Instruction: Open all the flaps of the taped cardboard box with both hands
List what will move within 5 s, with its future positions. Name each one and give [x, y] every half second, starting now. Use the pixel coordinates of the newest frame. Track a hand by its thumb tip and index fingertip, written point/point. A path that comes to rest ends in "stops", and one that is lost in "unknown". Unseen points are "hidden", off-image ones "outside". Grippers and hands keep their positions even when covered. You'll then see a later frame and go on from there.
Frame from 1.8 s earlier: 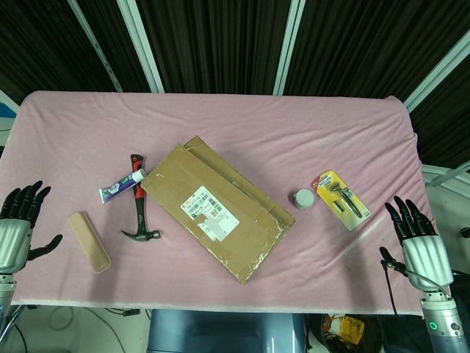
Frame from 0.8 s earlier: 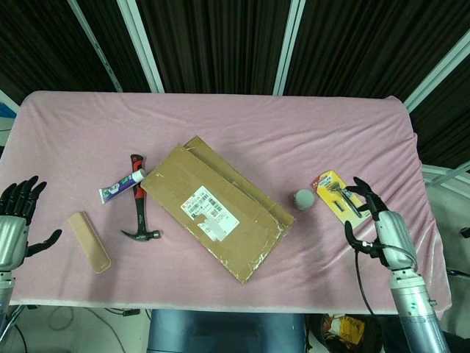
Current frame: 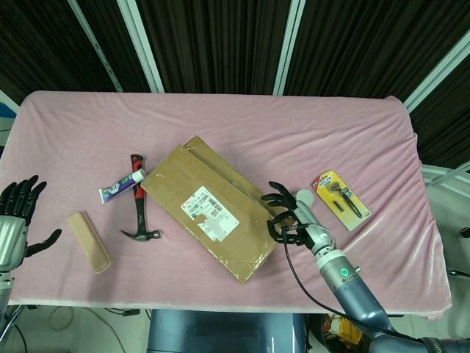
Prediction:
left robot hand: [60, 230]/[46, 182] [60, 231]/[46, 183] [61, 231]/[46, 183] [61, 231]/[46, 183] [61, 231]/[46, 182] [61, 231]/[46, 182] [61, 231]/[47, 183] [61, 231]/[46, 183] [60, 230]/[46, 183] [65, 228]/[55, 179] [101, 215]/[104, 166]
right robot hand: [269, 222]/[272, 222] [267, 208]/[270, 210] [267, 207]/[272, 207] [259, 214]/[270, 212] [248, 219]/[261, 213] [234, 224]/[234, 220] [228, 248]/[222, 246] [217, 275]/[210, 275] [229, 275]/[224, 268] [299, 245]/[305, 213] [382, 221]/[398, 183]

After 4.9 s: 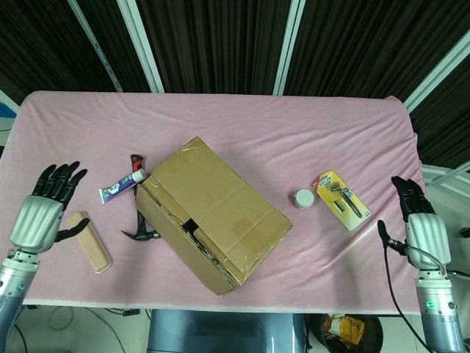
brown cardboard box: [214, 213] [214, 213] [214, 213] [215, 212] [217, 211] [218, 212] [220, 210] [223, 206] stops
left robot hand: [88, 220]/[86, 171] [149, 202]/[168, 154] [177, 208]/[202, 162] [184, 212]/[212, 168] [188, 213]/[219, 171] [191, 209]/[223, 167] [203, 187]/[238, 143] [232, 148]/[264, 104] [247, 152]/[276, 114] [238, 190]/[254, 173] [230, 223]/[243, 216]
right robot hand: [380, 221]/[396, 184] [387, 220]/[406, 180] [389, 218]/[409, 178] [391, 217]/[411, 177] [392, 216]/[413, 176] [393, 215]/[414, 176] stops

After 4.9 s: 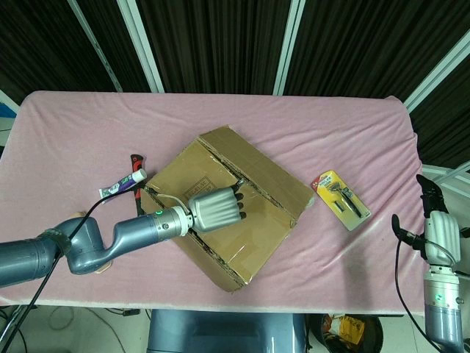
left robot hand: [231, 223]/[245, 215] [222, 223]/[233, 220] [213, 215]/[222, 211] [203, 197]/[213, 189] [176, 171]/[188, 157] [128, 157]/[140, 139] [84, 158]/[93, 134] [59, 208]/[46, 166] [56, 218]/[37, 172] [54, 215]/[34, 171] [52, 214]/[32, 169]
right robot hand: [394, 215]/[417, 176] [394, 215]/[418, 175] [393, 215]/[417, 176] [393, 216]/[415, 176] [392, 216]/[414, 176] [391, 216]/[413, 176] [386, 210]/[404, 170] [358, 193]/[358, 151] [288, 165]/[264, 155] [224, 184]/[207, 182] [211, 202]/[200, 197]

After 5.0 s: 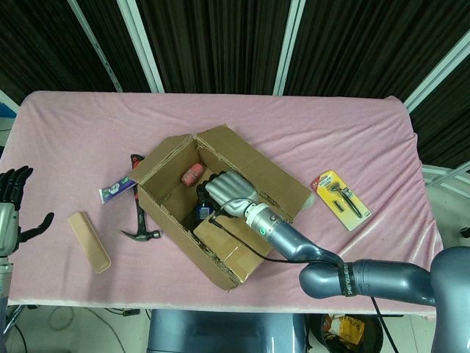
brown cardboard box: [220, 206] [220, 206] [220, 206] [220, 206] [220, 206] [220, 206] [220, 206] [221, 208] [222, 210] [227, 213] [222, 210]
left robot hand: [52, 214]/[32, 169] [52, 213]/[32, 168] [53, 213]/[32, 168] [55, 214]/[35, 169] [56, 216]/[38, 171] [57, 217]/[39, 173] [57, 216]/[40, 173] [57, 216]/[41, 173] [57, 216]/[41, 173] [58, 217]/[44, 175] [59, 221]/[48, 178]
right robot hand: [211, 202]/[200, 197] [211, 205]/[200, 200] [216, 209]/[206, 201] [226, 206]/[217, 190] [245, 205]/[235, 185] [268, 215]/[257, 194] [291, 220]/[278, 198] [310, 233]/[295, 208] [325, 240]/[304, 215] [350, 253]/[328, 219] [379, 255]/[361, 216]

